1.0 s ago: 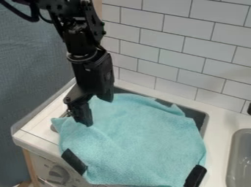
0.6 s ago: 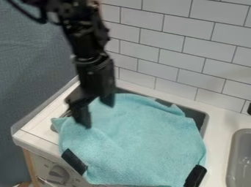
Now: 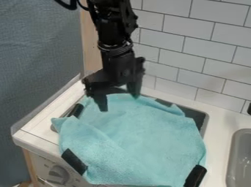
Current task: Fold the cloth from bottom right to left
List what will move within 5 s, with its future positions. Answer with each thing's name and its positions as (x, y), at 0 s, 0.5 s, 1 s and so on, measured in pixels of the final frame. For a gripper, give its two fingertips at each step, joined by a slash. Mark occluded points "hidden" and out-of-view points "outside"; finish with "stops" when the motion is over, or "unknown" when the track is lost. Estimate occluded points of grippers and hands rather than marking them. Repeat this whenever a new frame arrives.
light blue cloth: (132, 141) (132, 141) (132, 141) (132, 141) (132, 141) (132, 141) (130, 142) (129, 144) (128, 144) (126, 143) (121, 141)
black robot gripper: (104, 111)/(135, 98) (132, 112)/(168, 109) (165, 131)/(203, 139) (183, 148)/(220, 164) (184, 161)/(218, 177) (185, 172)/(214, 186) (193, 177)/(210, 186) (201, 179)/(208, 183) (201, 163)/(208, 166) (193, 139)/(198, 141) (175, 119)/(181, 121)

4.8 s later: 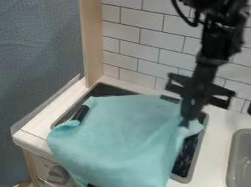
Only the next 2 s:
light blue cloth: (122, 141) (119, 140) (116, 139) (113, 139) (113, 139)
black robot gripper: (184, 119)/(190, 121) (162, 119)/(168, 121) (140, 120)/(146, 121) (120, 118)/(129, 120) (113, 108)/(136, 114)

